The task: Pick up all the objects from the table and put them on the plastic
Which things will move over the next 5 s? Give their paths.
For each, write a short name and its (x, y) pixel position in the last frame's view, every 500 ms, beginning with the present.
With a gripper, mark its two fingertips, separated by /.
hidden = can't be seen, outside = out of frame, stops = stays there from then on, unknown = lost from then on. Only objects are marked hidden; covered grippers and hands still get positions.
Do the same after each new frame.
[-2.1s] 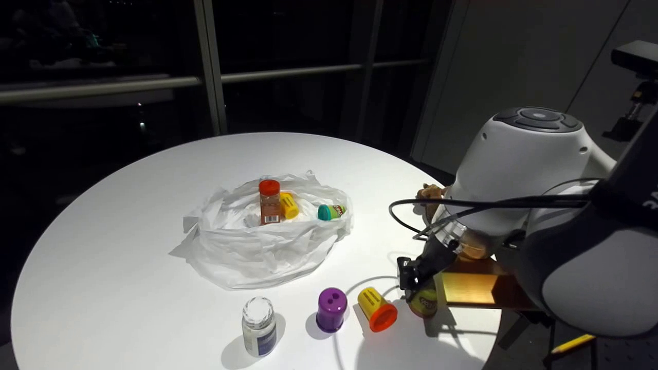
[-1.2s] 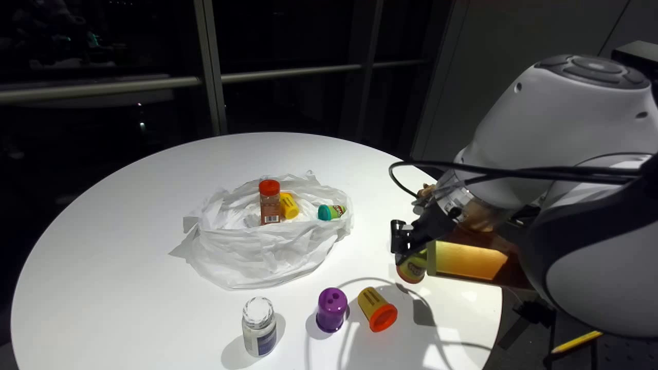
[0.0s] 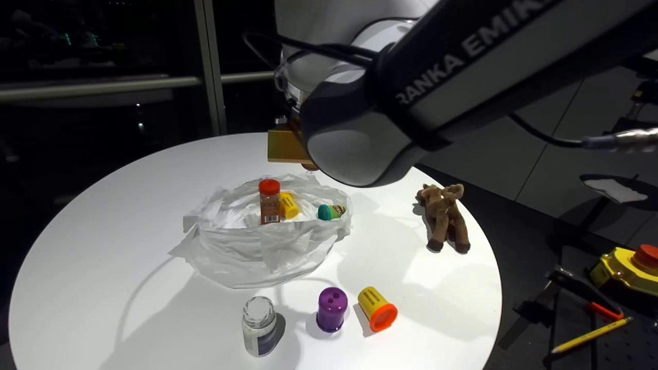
yellow tub with pink lid: (311, 158) (302, 179) (301, 214) hidden hidden hidden (301, 214) hidden hidden hidden hidden
gripper: (324, 153)/(301, 152) (310, 170)/(290, 170) (317, 178)/(279, 181) (310, 198)/(263, 205) (340, 233)/(284, 246) (377, 247)/(325, 267) (374, 249)/(331, 273) (346, 280)/(306, 309) (334, 284)/(292, 313) (343, 295)/(297, 321) (356, 301)/(309, 327)

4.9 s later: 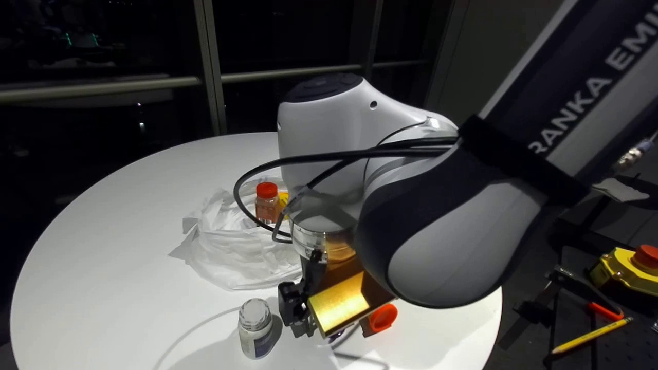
purple plastic shaker: (337, 320) hidden hidden hidden (257, 161) (247, 157) (237, 182) (237, 202) (236, 207) hidden hidden
gripper: (354, 301)/(307, 327) (354, 308)/(322, 326) (345, 303)/(319, 316) (306, 245)/(275, 253) (273, 156)/(244, 158) (263, 158)/(236, 160) (254, 182)/(229, 186) (269, 190)/(234, 198) (267, 196)/(225, 207) (224, 235)/(170, 253) (210, 282)/(142, 298)

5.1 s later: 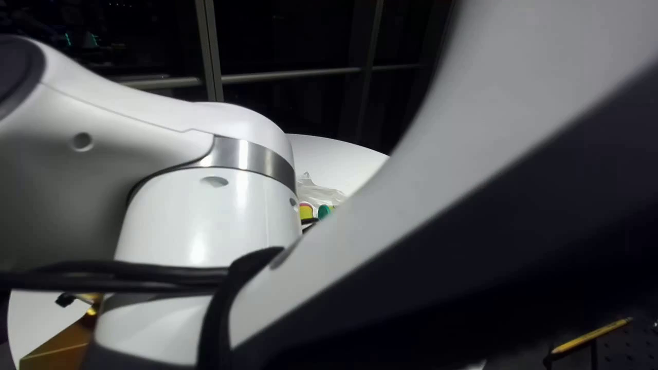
clear jar with blue and white label: hidden hidden (256, 328) (256, 328) (258, 333) (258, 332) (255, 327) (221, 287) (243, 224) (280, 155) (289, 165)
gripper: (213, 284)/(144, 298) (247, 239)/(183, 243) (282, 222)/(219, 235) (308, 242)/(253, 263) (297, 283)/(243, 311) (290, 313)/(234, 347) (277, 329)/(245, 348) (246, 300)/(209, 313) (232, 178)/(194, 176) (293, 141)/(268, 138) (301, 173)/(278, 172)

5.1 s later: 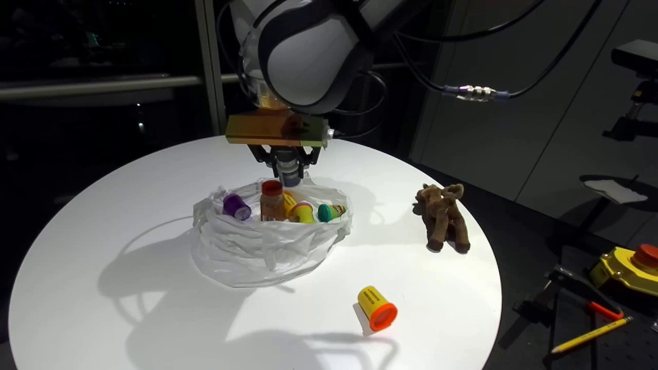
clear jar with blue and white label: (289, 169) (288, 206) (285, 222) stops
spice jar with red cap: (272, 203) (269, 204) (260, 209) (236, 238) stops
gripper: (302, 175)/(279, 175) (317, 189)/(287, 190) (313, 191)/(272, 195) (347, 200)/(297, 212) (422, 170)/(363, 191) (421, 175)/(362, 198) (401, 182)/(345, 207) (402, 190)/(349, 212) (402, 195)/(349, 218) (399, 219)/(353, 244) (402, 252)/(361, 277)

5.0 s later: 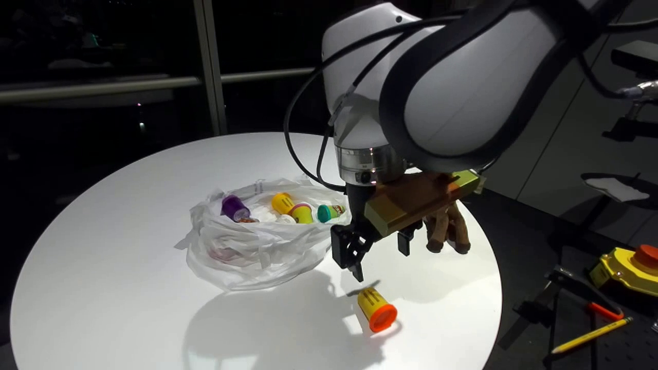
yellow tub with orange lid: (377, 309) (377, 309) (377, 310) (361, 266) (344, 222) (327, 174) (311, 159) (296, 180) (283, 193) (270, 200) (259, 206)
gripper: (402, 252)/(361, 277) (388, 282)/(346, 301) (396, 310)/(354, 326) (377, 309)/(356, 315) (361, 268)/(337, 268) (334, 170)/(312, 164) (320, 169)/(297, 164) (306, 180)/(287, 176) (293, 212)/(274, 210) (303, 210)/(268, 207) (357, 179)/(317, 175)

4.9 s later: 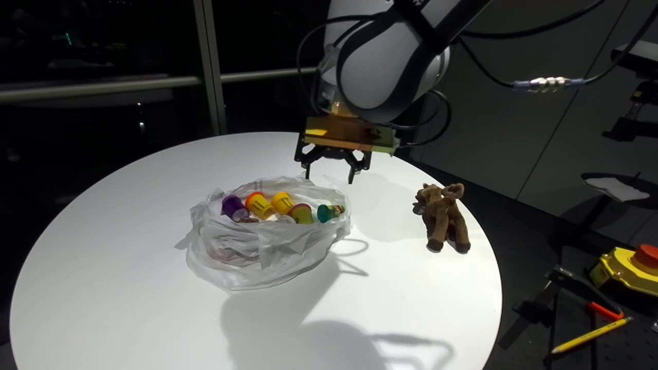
brown plush animal: (443, 217) (443, 217) (443, 217) (443, 217) (444, 217) (441, 220) (401, 215) (342, 180) (298, 142) (282, 150) (278, 194)
gripper: (348, 182)/(308, 178) (421, 182)/(382, 183) (472, 197)/(432, 202) (474, 195)/(436, 202) (456, 204)/(427, 209) (444, 215)/(433, 217) (405, 209)/(399, 209) (355, 171)/(348, 170) (306, 117)/(299, 114) (297, 130)/(291, 126) (285, 196)/(279, 193)

